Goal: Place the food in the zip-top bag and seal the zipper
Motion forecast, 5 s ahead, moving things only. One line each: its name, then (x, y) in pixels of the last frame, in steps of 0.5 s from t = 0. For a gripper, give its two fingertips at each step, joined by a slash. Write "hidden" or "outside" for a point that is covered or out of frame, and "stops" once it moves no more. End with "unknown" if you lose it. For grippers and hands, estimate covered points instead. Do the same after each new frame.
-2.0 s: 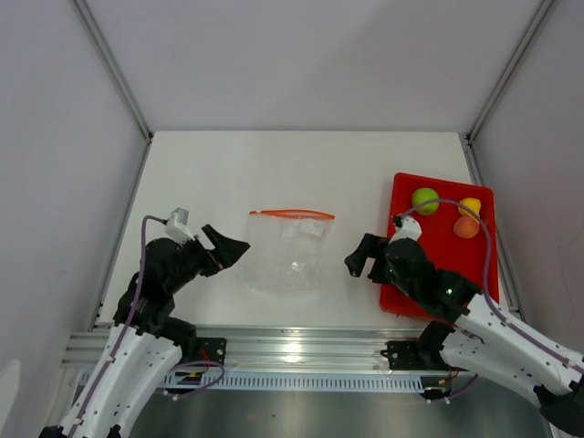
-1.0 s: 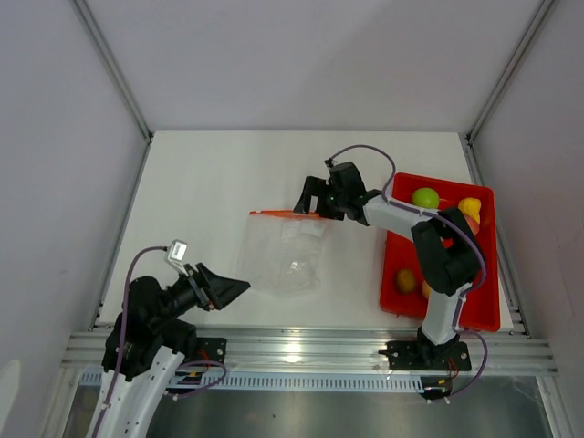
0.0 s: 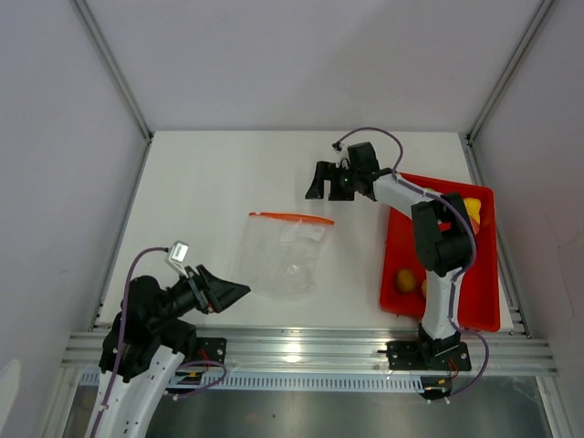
clear zip-top bag with orange zipper: (283, 255) (275, 262) (262, 279) (250, 291) (240, 298) (230, 305) (227, 307) (224, 310) (226, 310) (236, 307) (254, 298)
robot's left gripper: (235, 286)/(248, 286) (235, 287)/(248, 286) (235, 288)/(249, 286) (233, 287)/(250, 278) (223, 290)/(242, 273) (229, 288)/(244, 273) (236, 292)/(252, 276) (245, 285)/(248, 282) (249, 281)/(249, 281) (254, 282)/(254, 282) (266, 281)/(266, 281)
robot's right gripper: (306, 198)/(328, 199) (289, 227)/(302, 224) (290, 251)/(290, 251) (274, 260)/(274, 260) (262, 293)/(262, 293) (257, 294)/(257, 294) (253, 296)/(253, 296) (247, 302)/(247, 302) (257, 299)/(260, 296) (273, 284)/(297, 266) (273, 289)/(292, 275)

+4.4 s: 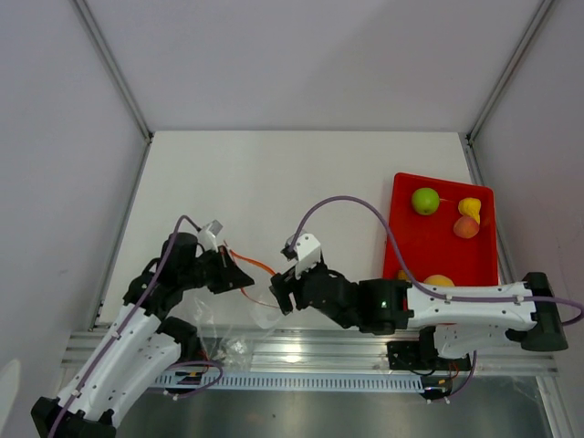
clear zip-top bag with orange zipper: (233, 308) (251, 300) (269, 291) (277, 288) (277, 288) (275, 289) (272, 290) (272, 290) (271, 292) (268, 296) (266, 297)
yellow-orange mango: (438, 290) (438, 290) (438, 290) (438, 290) (438, 290) (438, 290) (438, 290) (438, 290) (438, 290) (434, 288) (425, 271)
robot's left gripper: (253, 281)/(253, 281) (265, 282)/(265, 282) (268, 281)/(268, 281) (269, 284)/(269, 284) (272, 282)/(272, 282) (271, 277)/(271, 277) (269, 281)/(269, 281) (272, 281)/(272, 281) (275, 281)/(275, 281) stops
robot's right gripper: (271, 286)/(294, 268) (274, 286)/(295, 271) (283, 284)/(283, 284) (328, 263)/(328, 263) (302, 276)/(327, 265) (306, 251)/(338, 240) (399, 209)/(431, 227) (430, 255)/(451, 283) (446, 266)/(462, 295) (437, 275)/(452, 300) (437, 272)/(450, 293)

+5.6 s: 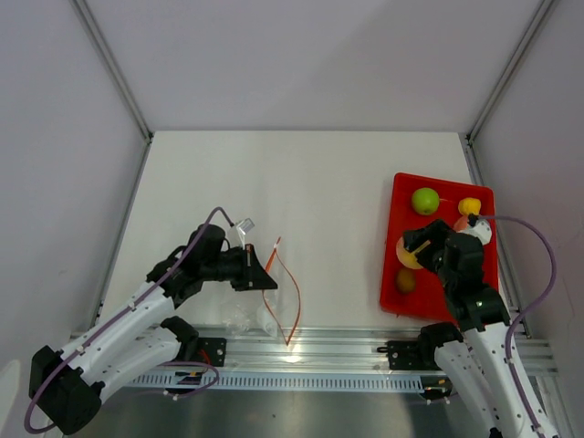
yellow-orange mango: (413, 252) (339, 273) (291, 302) (288, 299) (290, 294) (283, 295) (261, 302) stops
robot's right gripper: (406, 234)/(424, 248) (322, 267)/(334, 256) (272, 310)/(281, 287) (269, 301)/(282, 279) (276, 293)/(293, 274) (274, 296)/(295, 273) (278, 288)/(301, 265) (301, 265)/(332, 251) (372, 234)/(400, 250) (410, 252)/(431, 279) (400, 266)/(421, 293)

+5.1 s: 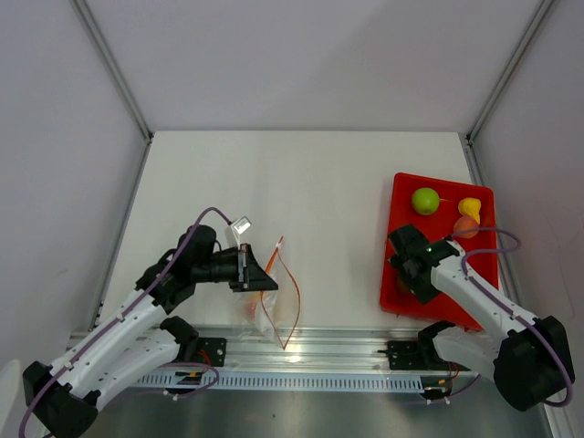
clear zip-top bag with orange zipper: (269, 300) (268, 301) (267, 301) (267, 301) (267, 301) (267, 302) (266, 303) (269, 300) (276, 291) (284, 283) (284, 285)
yellow-orange mango: (259, 306) (258, 306) (257, 307) (257, 307) (257, 307) (256, 307) (255, 306) (256, 304) (262, 299) (270, 293) (268, 293)
brown kiwi: (405, 281) (497, 215) (502, 227) (510, 250) (513, 261) hidden hidden hidden hidden hidden hidden
red tray: (441, 250) (441, 250) (441, 250) (441, 250) (441, 250) (441, 250) (440, 250) (432, 248) (424, 246) stops
green apple: (425, 201) (425, 201) (425, 201) (425, 201) (425, 201) (425, 201) (425, 201) (415, 199) (399, 198) (391, 201) (390, 201)
yellow pear: (470, 209) (470, 209) (469, 209) (468, 210) (468, 210) (468, 210) (468, 210) (459, 207) (449, 204) stops
pink peach: (466, 226) (469, 223) (472, 227) (467, 236) hidden hidden (460, 238) (451, 236) (443, 234) stops
robot's left gripper: (277, 286)/(277, 286) (277, 287)/(277, 287) (278, 287)/(278, 287) (279, 286)/(279, 286) (280, 286)/(280, 286) (281, 285)/(281, 285) (283, 287)/(283, 287) (288, 283)/(288, 283) (292, 279)/(292, 279) (300, 269)/(300, 269) (303, 272)/(303, 272)
robot's right gripper: (399, 268)/(420, 294) (403, 277)/(412, 289) (412, 271)/(412, 271) (405, 255)/(415, 263) (430, 229)/(451, 253) (497, 248)/(509, 275) (506, 257)/(513, 281) (498, 255)/(505, 273) (494, 251)/(505, 273) (497, 248)/(514, 265) (498, 251)/(519, 262)

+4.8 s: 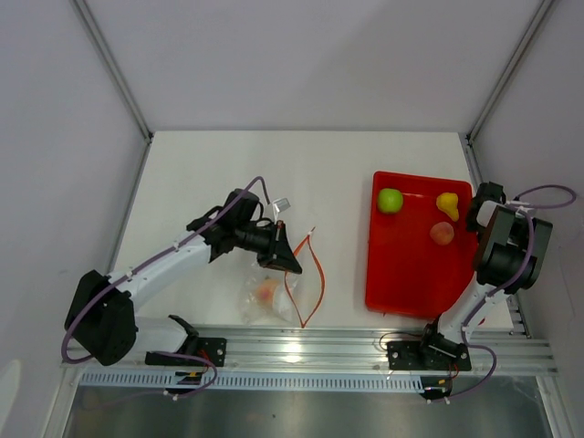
red tray: (423, 246) (423, 246) (423, 246) (423, 246) (421, 245) (411, 245) stops
yellow pear: (448, 204) (448, 204) (448, 204) (448, 204) (446, 204) (430, 200) stops
pink peach: (442, 233) (442, 233) (442, 233) (442, 233) (440, 233) (429, 230) stops
robot's right gripper: (497, 252)/(517, 264) (500, 253)/(521, 262) (505, 254)/(524, 263) (507, 256)/(518, 261) (496, 248)/(506, 252) (491, 239)/(504, 243) (495, 243)/(513, 249) (497, 237)/(521, 246) (499, 235)/(523, 244) (503, 238)/(517, 244) (498, 237)/(512, 242)

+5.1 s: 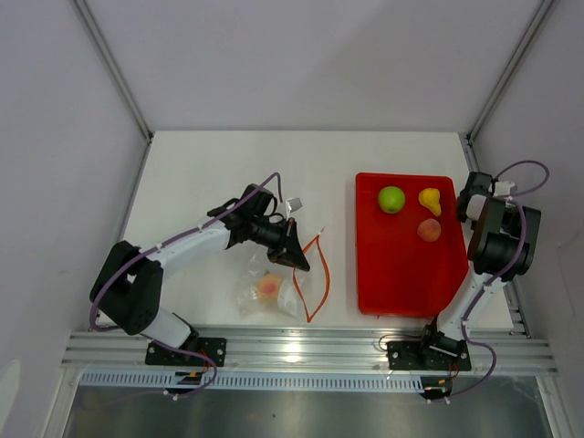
clear zip-top bag with orange zipper: (285, 281) (286, 280) (287, 281) (285, 282) (284, 283) (284, 286) (284, 288) (282, 291) (280, 292) stops
yellow-orange mango: (268, 287) (271, 286) (275, 290) (274, 293) (272, 297) (271, 302) stops
brown kiwi: hidden hidden hidden (317, 251) (306, 272) (299, 289) (291, 305) (289, 310) stops
robot's left gripper: (309, 268)/(309, 268) (310, 267)/(310, 267) (305, 267)/(305, 267) (299, 267)/(299, 267) (296, 267)/(296, 267) (290, 268)/(290, 268) (287, 273)/(287, 273) (285, 281)/(285, 281) (284, 282)/(284, 282) stops
robot's right gripper: (494, 234)/(508, 239) (483, 212)/(499, 216) (421, 186)/(439, 188) (331, 228)/(342, 217) (294, 290)/(302, 273) (290, 291)/(308, 265) (293, 272)/(321, 245) (359, 200)/(400, 201) (433, 192)/(466, 209) (413, 204)/(442, 219) (417, 219)/(446, 233)

